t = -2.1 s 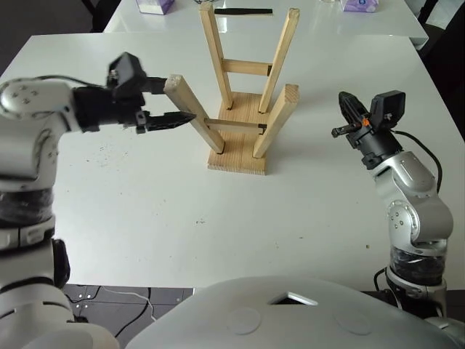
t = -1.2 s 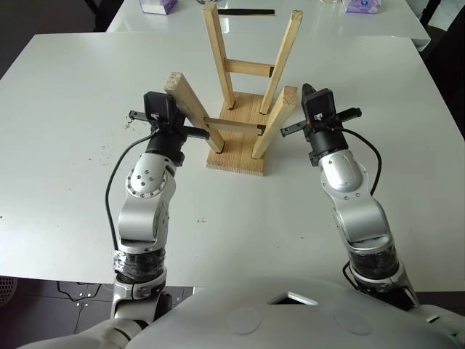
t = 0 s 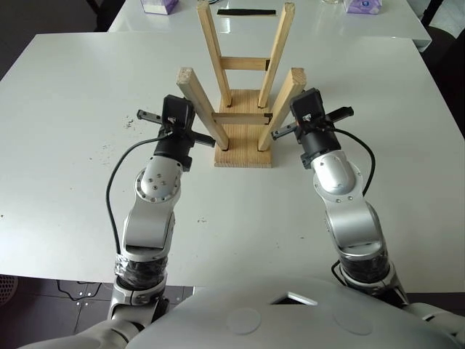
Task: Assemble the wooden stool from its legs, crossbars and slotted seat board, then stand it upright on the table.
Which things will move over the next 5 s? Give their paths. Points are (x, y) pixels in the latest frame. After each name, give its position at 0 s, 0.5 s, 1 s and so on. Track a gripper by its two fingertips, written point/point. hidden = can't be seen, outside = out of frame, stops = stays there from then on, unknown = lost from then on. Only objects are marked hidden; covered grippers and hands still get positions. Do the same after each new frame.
wooden stool: (243, 95) (243, 96) (243, 96) (243, 96) (243, 96) (242, 96) (246, 102) (260, 116) (273, 130) (278, 136) (277, 136)
left gripper: (185, 97)/(187, 97) (120, 47)/(123, 47) (164, 7)/(167, 7) (192, 23)/(194, 25) (164, 86)/(166, 88) (181, 146)/(182, 148) (208, 166)/(209, 167) (200, 175)/(202, 177) (193, 185)/(194, 186) (196, 192)/(198, 193) (208, 198)/(210, 200)
right gripper: (303, 91)/(300, 92) (336, 16)/(332, 17) (294, 0)/(291, 0) (263, 22)/(260, 25) (275, 62)/(273, 65) (273, 99)/(271, 101) (267, 113)/(265, 116) (264, 140)/(264, 143) (262, 167)/(262, 170) (284, 175)/(284, 177) (321, 169)/(321, 171)

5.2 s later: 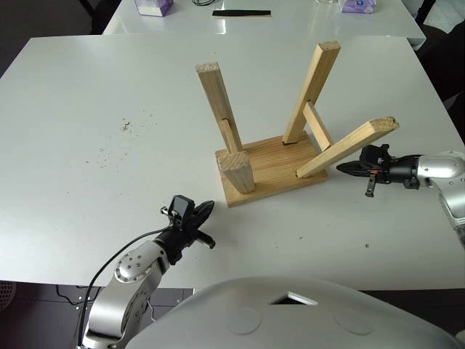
wooden stool: (276, 136) (275, 135) (259, 133) (249, 123) (243, 117) (242, 116) (242, 116) (242, 116) (242, 116) (242, 116) (246, 119)
left gripper: (212, 201)/(214, 202) (218, 196)/(220, 197) (204, 185)/(206, 187) (196, 175)/(197, 178) (189, 170)/(191, 172) (148, 165)/(150, 166) (109, 148)/(111, 148) (106, 121)/(108, 120) (101, 115)/(103, 114) (113, 102)/(116, 101) (108, 59)/(110, 59)
right gripper: (336, 167)/(336, 169) (326, 170)/(326, 172) (310, 176)/(310, 178) (299, 171)/(299, 173) (294, 166)/(294, 168) (313, 135)/(312, 137) (340, 81)/(338, 82) (344, 34)/(342, 34) (362, 34)/(360, 34) (363, 28)/(360, 28) (362, 15)/(359, 15)

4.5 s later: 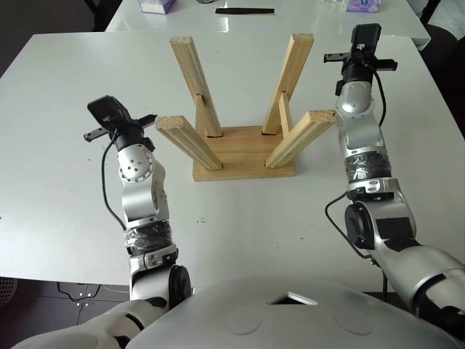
wooden stool: (242, 116) (246, 119) (249, 121) (256, 124) (264, 127) (262, 130) (260, 133) (259, 135) stops
left gripper: (113, 102)/(116, 101) (108, 59)/(110, 59) (102, 17)/(105, 16) (99, 5)/(102, 4) (96, 0)/(99, 0) (91, 36)/(94, 36) (86, 72)/(89, 71) (149, 149)/(152, 149) (185, 191)/(187, 193) (194, 187)/(196, 189) (200, 187)/(201, 189)
right gripper: (363, 28)/(360, 28) (362, 15)/(359, 15) (361, 3)/(358, 3) (381, 0)/(378, 0) (408, 0)/(405, 0) (410, 8)/(407, 8) (413, 16)/(410, 16) (350, 116)/(347, 118) (325, 172)/(325, 174) (314, 181)/(313, 183) (308, 189)/(308, 191)

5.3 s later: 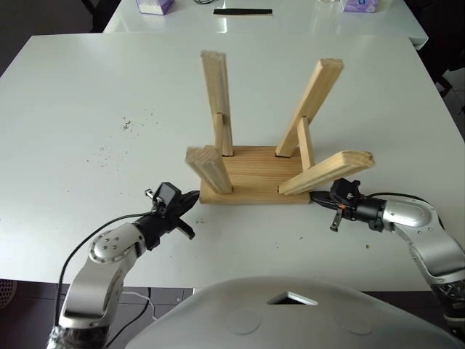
wooden stool: (262, 141) (262, 135) (258, 141) (258, 142) (259, 141) (259, 141) (259, 141) (259, 140) (263, 137) (269, 129) (279, 110)
left gripper: (199, 190)/(201, 193) (190, 183)/(193, 186) (184, 177)/(186, 179) (175, 177)/(180, 181) (166, 180)/(174, 185) (182, 181)/(192, 201) (194, 183)/(203, 208) (204, 177)/(212, 199) (209, 177)/(217, 195) (211, 175)/(220, 188) (211, 153)/(218, 165)
right gripper: (310, 193)/(310, 196) (336, 180)/(335, 184) (328, 180)/(326, 183) (330, 173)/(329, 176) (336, 165)/(334, 168) (327, 167)/(326, 185) (316, 176)/(315, 199) (304, 177)/(300, 199) (308, 177)/(303, 195) (318, 174)/(313, 186) (338, 153)/(332, 163)

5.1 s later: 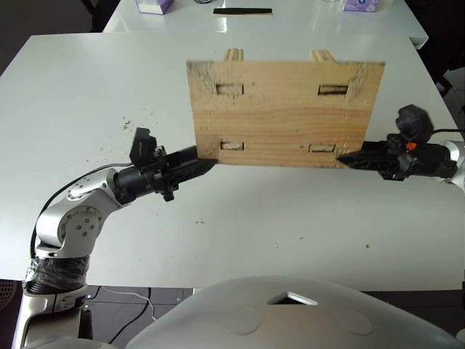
wooden stool: (281, 106) (252, 47) (242, 51) (246, 63) (253, 64) (256, 65) (254, 65) (243, 65) stops
left gripper: (211, 149)/(218, 161) (168, 64)/(166, 55) (166, 56)/(158, 41) (176, 63)/(171, 50) (166, 72)/(164, 44) (133, 82)/(146, 55) (103, 89)/(130, 69) (104, 94)/(133, 75) (94, 103)/(124, 89) (101, 79)/(131, 68) (105, 65)/(136, 55)
right gripper: (341, 148)/(336, 158) (322, 72)/(323, 58) (303, 49)/(309, 30) (299, 60)/(305, 43) (314, 66)/(318, 37) (350, 54)/(333, 37) (375, 48)/(338, 46) (348, 71)/(308, 71) (357, 59)/(313, 59) (376, 46)/(337, 43) (388, 39)/(351, 33)

